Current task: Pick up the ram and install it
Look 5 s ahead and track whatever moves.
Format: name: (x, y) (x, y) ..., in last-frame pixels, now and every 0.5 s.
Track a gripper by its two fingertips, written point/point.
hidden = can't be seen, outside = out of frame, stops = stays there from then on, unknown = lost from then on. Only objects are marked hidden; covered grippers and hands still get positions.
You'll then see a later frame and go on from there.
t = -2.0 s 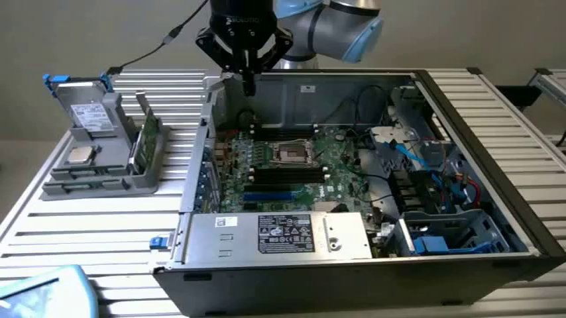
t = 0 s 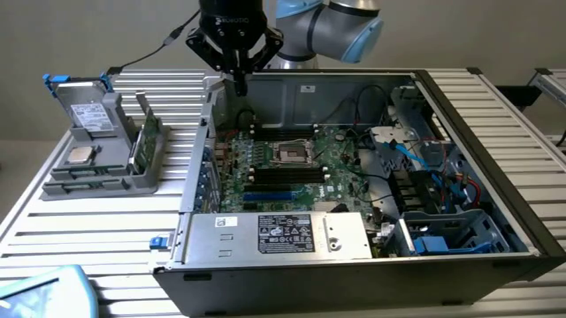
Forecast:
gripper: (242, 92)/(242, 92) (233, 92)/(232, 92) (223, 93)/(222, 93) (210, 93)/(210, 93) (199, 94)/(199, 94) (188, 94)/(187, 94) (174, 95)/(173, 95) (162, 96)/(161, 96) (150, 97)/(150, 97) (139, 98)/(138, 98) (127, 100)/(126, 100)

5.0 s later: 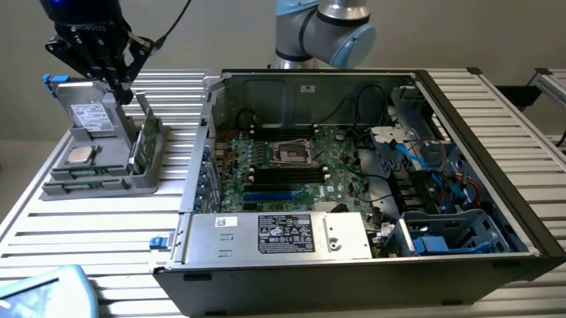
gripper: (127, 100)/(126, 100) (114, 101)/(114, 101) (102, 103)/(102, 103) (96, 104)/(96, 104) (94, 105)/(93, 105) (91, 107)/(91, 107) (84, 109)/(84, 109) (78, 112)/(77, 112) (75, 115)/(74, 115) (71, 119)/(71, 119) (65, 122)/(64, 122)

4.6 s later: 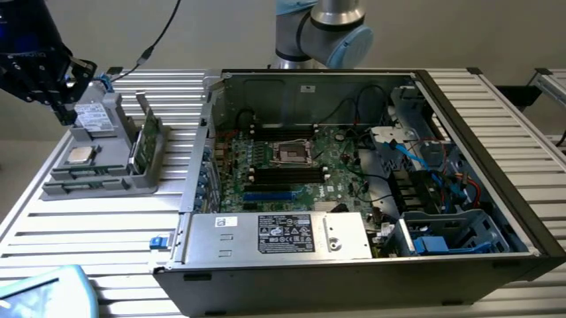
gripper: (70, 120)/(70, 120) (63, 123)/(63, 123) (58, 126)/(57, 126) (54, 127)/(54, 127) (52, 127)/(52, 127) (55, 125)/(55, 125) stops

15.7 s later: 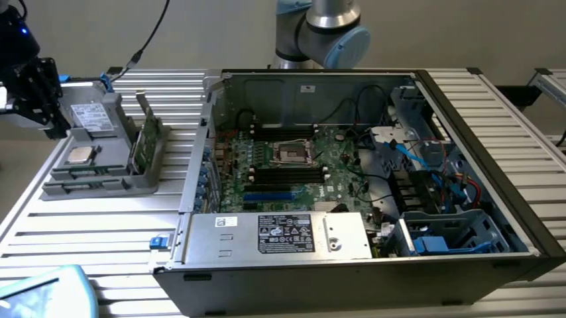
gripper: (62, 131)/(60, 134) (63, 129)/(60, 136) (65, 133)/(62, 140) (67, 137)/(64, 144) (70, 139)/(65, 149) (71, 143)/(67, 153) (73, 147)/(68, 157) (74, 150)/(69, 160) (75, 153)/(71, 163) (77, 156)/(73, 166) (80, 159)/(76, 169)

